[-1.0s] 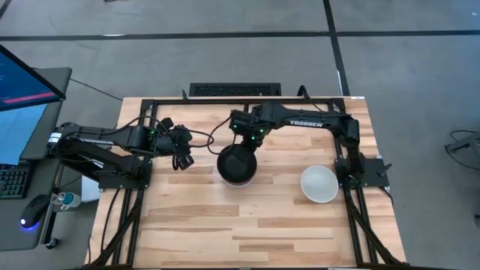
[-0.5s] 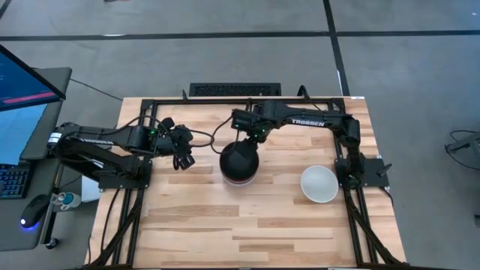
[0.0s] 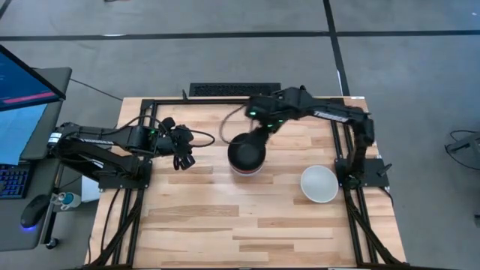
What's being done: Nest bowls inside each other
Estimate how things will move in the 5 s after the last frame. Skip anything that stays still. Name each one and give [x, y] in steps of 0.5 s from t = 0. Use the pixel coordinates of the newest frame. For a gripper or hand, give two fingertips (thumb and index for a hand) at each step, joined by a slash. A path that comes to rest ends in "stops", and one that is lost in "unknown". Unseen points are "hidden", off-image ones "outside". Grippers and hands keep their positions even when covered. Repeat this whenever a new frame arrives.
white bowl: [319, 184] [319, 184] [319, 184] [319, 184] [314, 186] [293, 183] [270, 171] [247, 160] [248, 151] [247, 155] [246, 156]
robot's left gripper: [190, 137]/[194, 145] [190, 138]/[195, 147] [207, 140]/[210, 149] [209, 138]/[213, 147] [207, 139]/[211, 147] [203, 139]/[207, 148] stops
robot's right gripper: [257, 134]/[262, 128] [308, 143]/[314, 137] [322, 167]/[326, 161] [322, 169]/[327, 164] [312, 175]/[318, 170] [304, 174]/[305, 174] [282, 143]/[282, 143] [257, 152]/[257, 152] [261, 141]/[261, 141] [259, 147]/[260, 146] [256, 148]/[260, 145]

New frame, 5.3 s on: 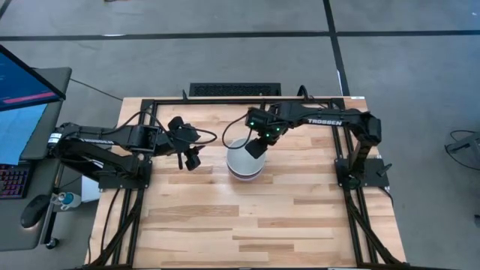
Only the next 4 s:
human hand: outside outside outside outside outside outside outside [16, 220]/[28, 222] [29, 206]/[42, 210]
robot's left gripper: [201, 137]/[205, 146] [208, 134]/[211, 143] [150, 97]/[152, 106] [159, 127]/[159, 138] [172, 131]/[174, 140] [188, 146]/[190, 155] stops
robot's right gripper: [257, 150]/[263, 145] [260, 130]/[267, 122] [322, 84]/[327, 78] [325, 102]/[330, 90] [318, 119]/[324, 111] [298, 142]/[303, 135] stops

